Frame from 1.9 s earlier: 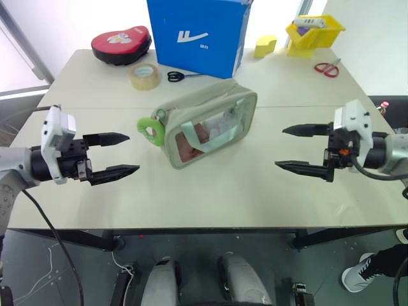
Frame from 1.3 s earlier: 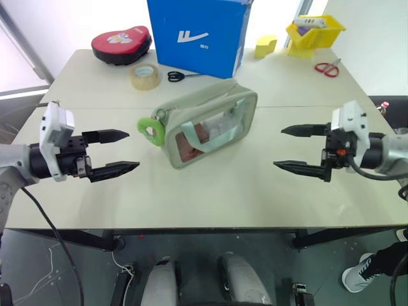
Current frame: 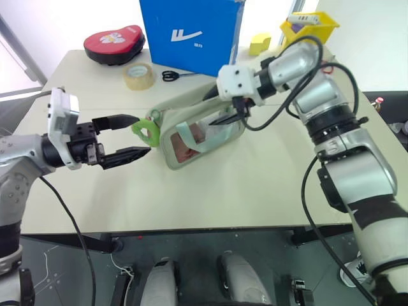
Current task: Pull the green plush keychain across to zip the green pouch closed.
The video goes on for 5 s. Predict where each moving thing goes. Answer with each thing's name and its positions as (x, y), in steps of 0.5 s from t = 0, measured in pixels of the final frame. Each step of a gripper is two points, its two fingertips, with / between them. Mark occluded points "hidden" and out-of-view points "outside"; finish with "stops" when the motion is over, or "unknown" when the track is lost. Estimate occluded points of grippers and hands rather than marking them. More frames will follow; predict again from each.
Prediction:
green zippered pouch: (198, 125) (211, 129) (219, 135) (215, 149) (214, 152) (214, 152) (217, 154) (217, 153) (212, 151) stops
green plush keychain: (146, 132) (154, 123) (159, 119) (152, 140) (150, 145) (150, 145) (152, 151) (151, 150) (149, 140) stops
left gripper: (140, 119)/(151, 149) (139, 120)/(150, 149) (139, 120)/(150, 150) (139, 122)/(150, 152) (134, 141)/(144, 169) (145, 160)/(156, 188) (158, 168)/(166, 183) (160, 164)/(166, 170) (154, 155)/(159, 164) (151, 151)/(158, 169) (128, 132)/(140, 154)
right gripper: (203, 99)/(208, 125) (218, 103)/(217, 120) (225, 114)/(220, 126) (218, 134)/(217, 154) (230, 120)/(232, 156) (230, 110)/(233, 149) (222, 108)/(225, 146) (226, 105)/(232, 145) (248, 119)/(250, 152) (255, 137)/(251, 153) (257, 144)/(251, 153)

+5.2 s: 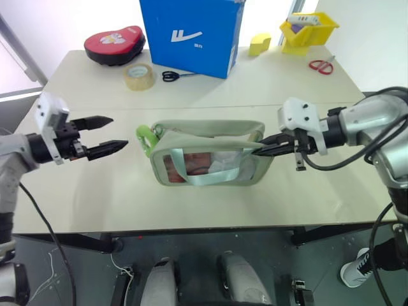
green plush keychain: (148, 140) (149, 138) (153, 125) (184, 128) (181, 128) (181, 129) (180, 129) (182, 129) (187, 128) (185, 120) (221, 115)
left gripper: (113, 120)/(129, 142) (142, 131)/(145, 138) (144, 118)/(148, 122) (176, 116)/(182, 124) (159, 103)/(170, 122) (157, 120)/(165, 134) (154, 138)/(160, 146) (155, 147)/(158, 153) (159, 146)/(163, 152) stops
right gripper: (257, 144)/(251, 153) (256, 144)/(251, 154) (256, 143)/(251, 152) (254, 142)/(249, 151) (254, 141)/(248, 150) (253, 140)/(247, 151) (252, 140)/(247, 152) (243, 133)/(241, 159) (194, 104)/(199, 142) (193, 120)/(193, 129) (233, 113)/(233, 122)

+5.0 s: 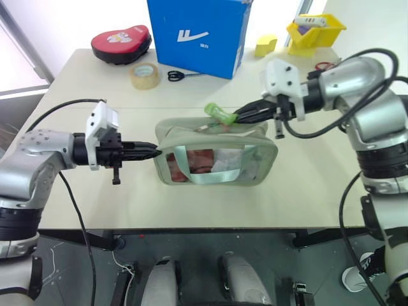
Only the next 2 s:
green plush keychain: (221, 115) (273, 108) (294, 150) (280, 151) (270, 149)
right gripper: (233, 113)/(233, 122) (286, 105)/(282, 113) (303, 150)/(302, 157) (287, 148)/(282, 166) (274, 143)/(267, 173)

